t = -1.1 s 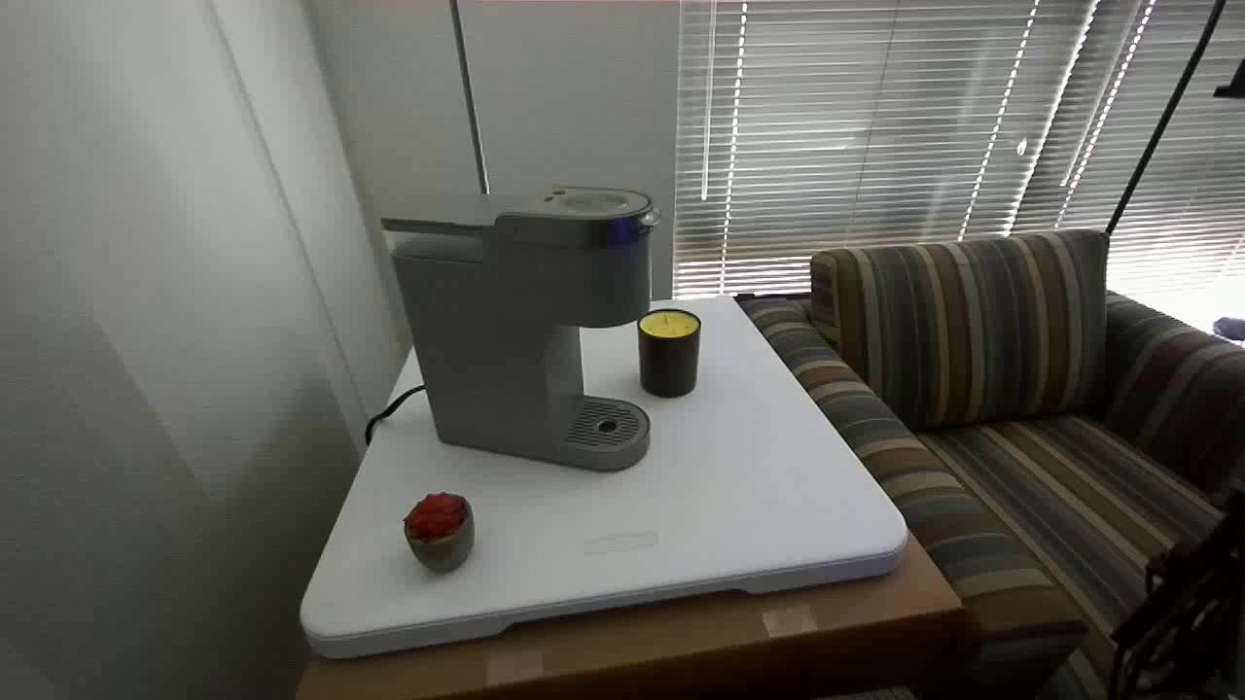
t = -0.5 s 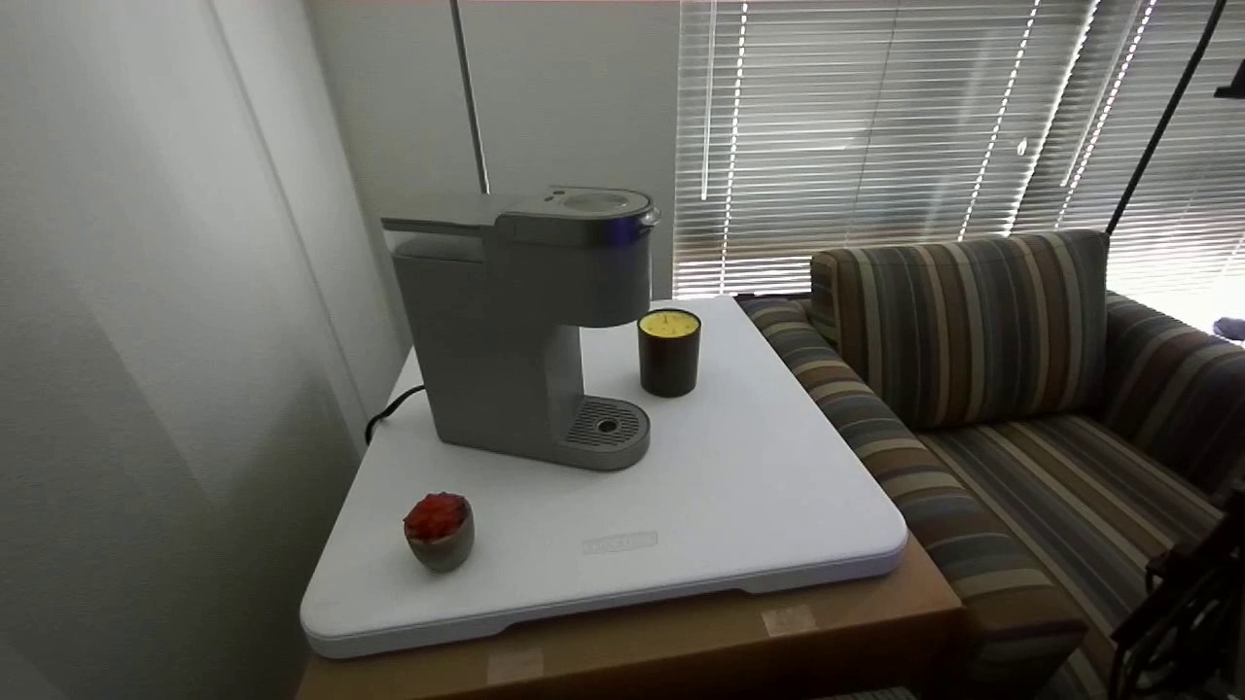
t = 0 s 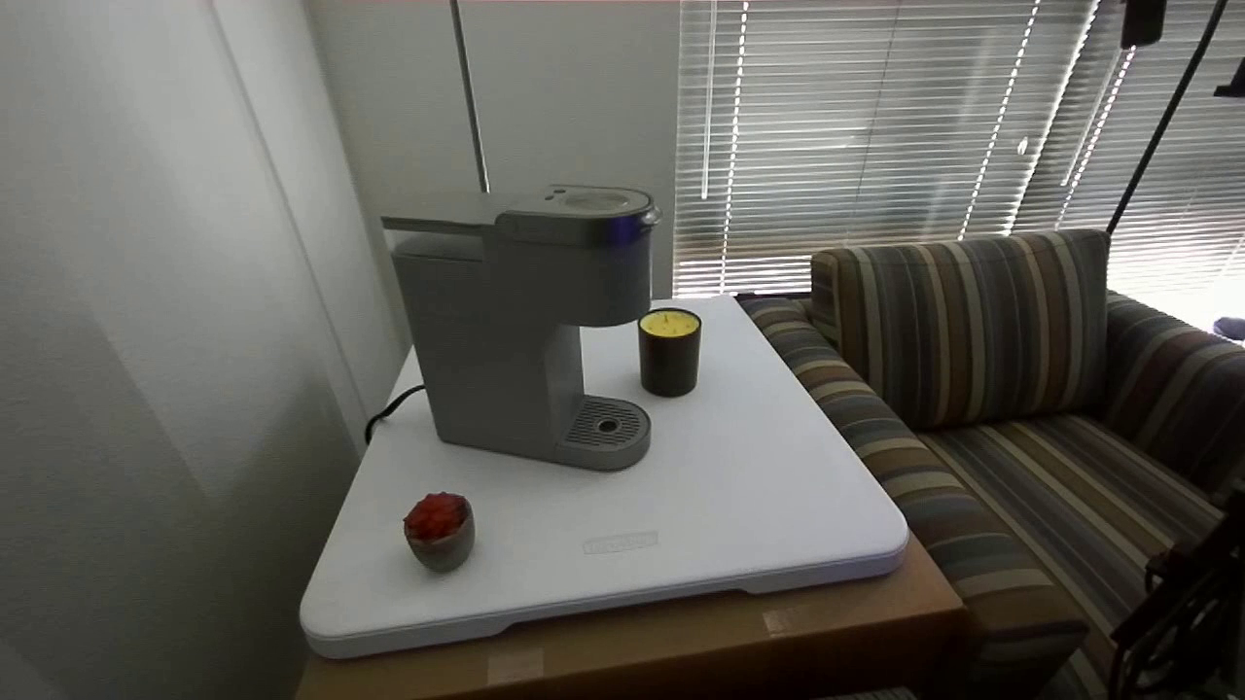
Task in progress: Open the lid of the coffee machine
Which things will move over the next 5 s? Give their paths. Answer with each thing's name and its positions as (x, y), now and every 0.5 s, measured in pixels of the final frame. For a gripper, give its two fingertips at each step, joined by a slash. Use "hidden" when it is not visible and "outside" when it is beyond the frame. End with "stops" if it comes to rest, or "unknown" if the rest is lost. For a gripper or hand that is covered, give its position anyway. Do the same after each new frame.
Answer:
gripper: (1131, 43)/outside (1096, 55)/(1116, 6) (920, 140)/(900, 124) (905, 141)/(845, 132) (857, 164)/(776, 156) (832, 194)/(742, 186) (806, 259)/(726, 247) (762, 274)/(726, 265) (727, 277)/(726, 277) (699, 277)/(698, 277) (672, 263)/(671, 263)

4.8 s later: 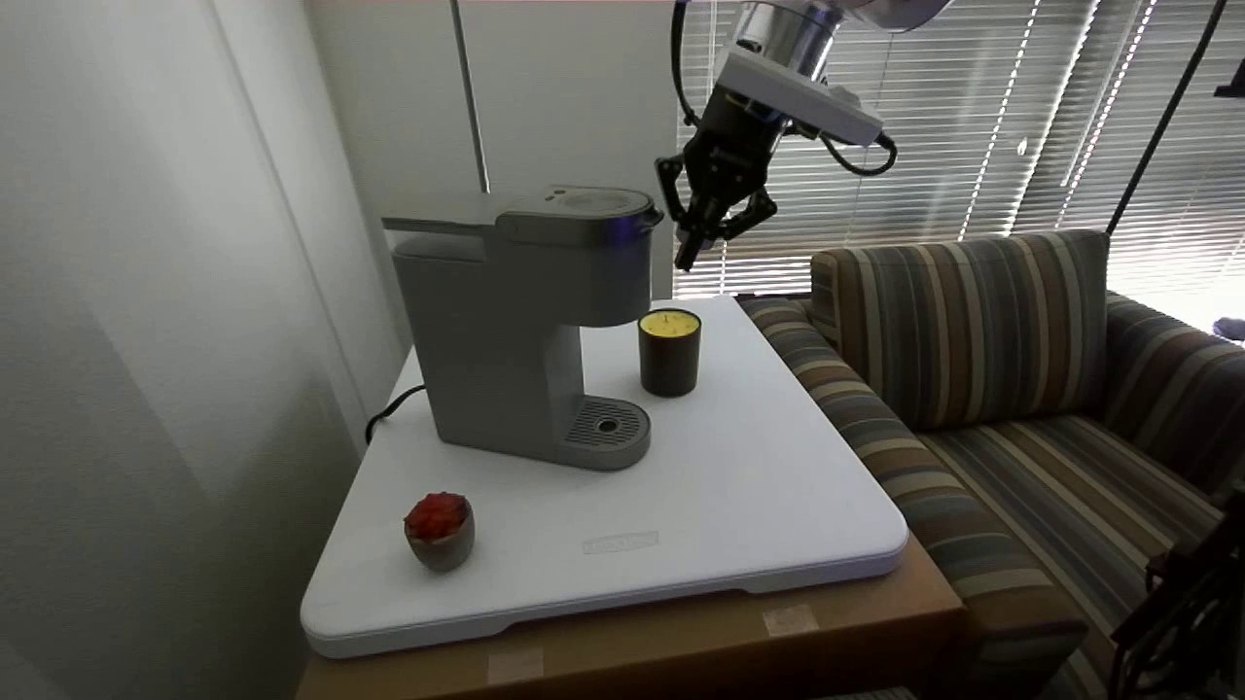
gray coffee machine lid: (574, 214) (572, 214) (571, 205) (570, 198) (569, 195) (566, 184) (562, 173) (546, 160) (525, 152) stops
gripper: (682, 270)/(681, 270) (663, 256)/(663, 256) (657, 226)/(656, 226) (653, 199)/(653, 199) (649, 189)/(649, 188) (644, 169)/(643, 169) (619, 131)/(618, 131) (576, 106)/(576, 105) (533, 83)/(532, 83) (534, 63)/(533, 63) (617, 47)/(616, 47)

